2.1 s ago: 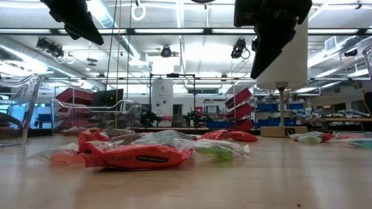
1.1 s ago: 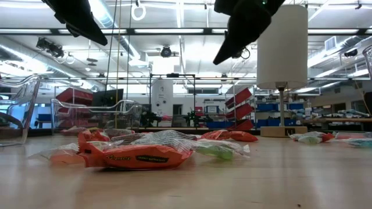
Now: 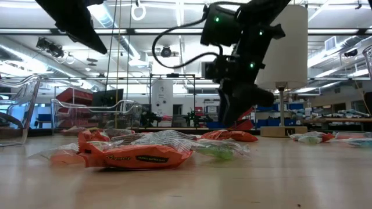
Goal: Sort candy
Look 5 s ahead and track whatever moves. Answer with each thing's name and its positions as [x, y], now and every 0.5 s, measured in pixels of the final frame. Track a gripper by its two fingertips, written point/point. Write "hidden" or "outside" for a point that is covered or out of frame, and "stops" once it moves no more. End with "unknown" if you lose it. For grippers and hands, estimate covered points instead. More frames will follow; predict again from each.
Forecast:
orange Reese's candy packet: [216, 136] [216, 136] [216, 136] [216, 134] [216, 110] [217, 82] hidden hidden hidden hidden hidden
robot's right gripper: [225, 128]/[221, 124] [224, 132]/[221, 127] [222, 133]/[221, 131] [223, 132]/[223, 132] [222, 107]/[222, 107] [228, 40]/[228, 40] outside outside outside outside outside

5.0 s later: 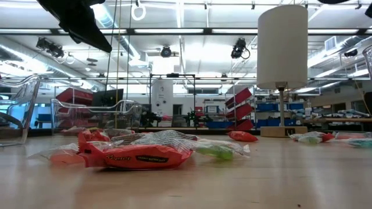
clear plastic bin: [369, 73] [368, 78] [366, 84] [364, 90] stops
robot's right gripper: outside outside outside outside outside outside outside outside [311, 68]/[311, 68] [311, 85]/[307, 84] [302, 98]/[298, 97]

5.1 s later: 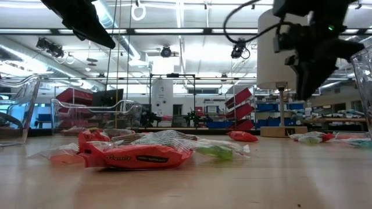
orange Reese's candy packet: [321, 137] [321, 137] [321, 137] [319, 136] [317, 135] [317, 129] [319, 126] [321, 136] [321, 136] [321, 136] [319, 135]
green candy in clear wrapper: [308, 139] [308, 139] [308, 139] [310, 140] [313, 140] [313, 140] stops
robot's left gripper: [115, 47]/[114, 46] [115, 46]/[115, 45] [115, 47]/[115, 45] [115, 47]/[115, 45] [115, 47]/[115, 45] [116, 46]/[115, 45] [124, 36]/[123, 35] [139, 27]/[138, 25] [145, 46]/[144, 45] [142, 51]/[140, 50] [139, 54]/[137, 54]
robot's right gripper: [306, 102]/[302, 101] [313, 112]/[312, 111] [314, 121]/[318, 120] [323, 139]/[328, 136] [325, 142]/[326, 141] [317, 113]/[317, 113] [295, 52]/[295, 52] [274, 18]/[274, 18] [287, 85]/[287, 85] [306, 112]/[309, 111] [310, 129]/[316, 125]

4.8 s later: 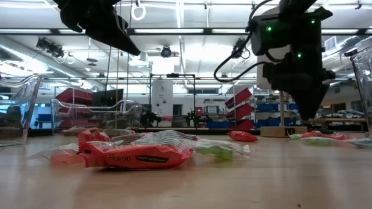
orange Reese's candy packet: [321, 136] [315, 134] [308, 131] [294, 120] [252, 76] [229, 60] [222, 58] [218, 51] [217, 48] [218, 45] [218, 42]
robot's left gripper: [139, 54]/[138, 53] [138, 55]/[137, 54] [140, 52]/[139, 52] [155, 38]/[154, 37] [189, 52]/[190, 48] [200, 60]/[201, 53] [202, 54]/[204, 46] [203, 47]/[205, 39] [205, 40]/[206, 36] [206, 30]/[206, 30] [207, 29]/[207, 29]
robot's right gripper: [307, 121]/[312, 118] [313, 139]/[319, 135] [308, 138]/[309, 137] [285, 117]/[285, 117] [243, 65]/[243, 65] [223, 59]/[223, 59] [219, 56]/[219, 56] [214, 47]/[214, 47] [213, 45]/[213, 45] [215, 41]/[215, 38] [215, 39]/[215, 39]

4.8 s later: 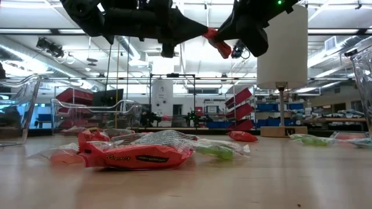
orange Reese's candy packet: [218, 42] [218, 42] [218, 41] [219, 40] [222, 15] hidden hidden hidden hidden hidden hidden
robot's left gripper: [206, 29]/[206, 29] [205, 38]/[206, 33] [210, 35]/[212, 26] [211, 33]/[211, 32] [210, 12]/[210, 12] outside outside outside outside outside outside
robot's right gripper: [215, 40]/[215, 39] [216, 38]/[216, 38] [216, 38]/[216, 38] [216, 38]/[216, 38] [230, 9]/[232, 6] outside outside outside outside outside outside

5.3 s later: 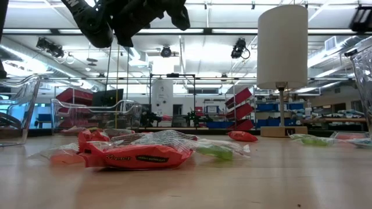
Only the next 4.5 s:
robot's left gripper: outside outside outside outside outside outside outside [175, 6]/outside [171, 17]/[164, 8] outside
robot's right gripper: outside outside outside outside outside outside [239, 33]/[240, 35] [237, 75]/[239, 77] [235, 93]/[238, 94] [232, 92]/[236, 93]

